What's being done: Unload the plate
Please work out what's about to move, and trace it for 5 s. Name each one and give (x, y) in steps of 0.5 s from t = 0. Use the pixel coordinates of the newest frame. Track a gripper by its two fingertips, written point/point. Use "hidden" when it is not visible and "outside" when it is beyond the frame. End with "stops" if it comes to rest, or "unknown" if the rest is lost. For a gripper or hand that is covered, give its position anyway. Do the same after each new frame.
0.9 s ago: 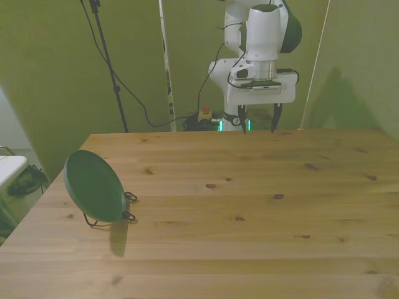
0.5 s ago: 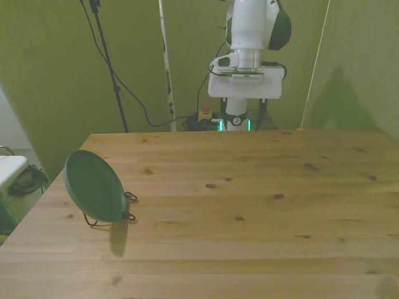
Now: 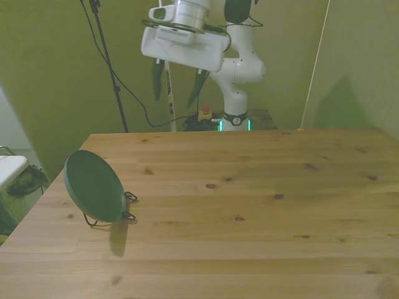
green plate: (95, 186) (95, 186) (95, 186) (95, 186) (95, 186) (95, 186) (95, 186) (93, 188) (90, 189) (133, 152) (210, 150)
gripper: (159, 98)/(188, 106) (117, 105)/(145, 116) (76, 122)/(106, 134) (60, 139)/(90, 150) (68, 151)/(98, 159) (58, 159)/(88, 168) (64, 162)/(83, 167) (70, 165)/(78, 167) (75, 163)/(75, 163) (107, 124)/(107, 124) (186, 140)/(187, 140)

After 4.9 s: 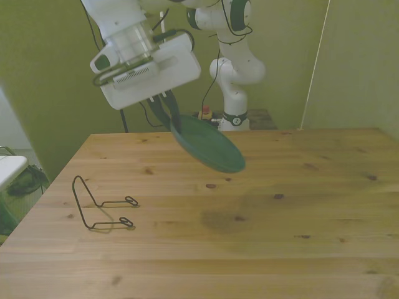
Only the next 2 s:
green plate: (208, 144) (219, 173) (229, 196) stops
gripper: (177, 131)/(178, 130) (204, 178)/(205, 178) (198, 188)/(198, 188) (194, 191)/(194, 191) (188, 184)/(193, 183)

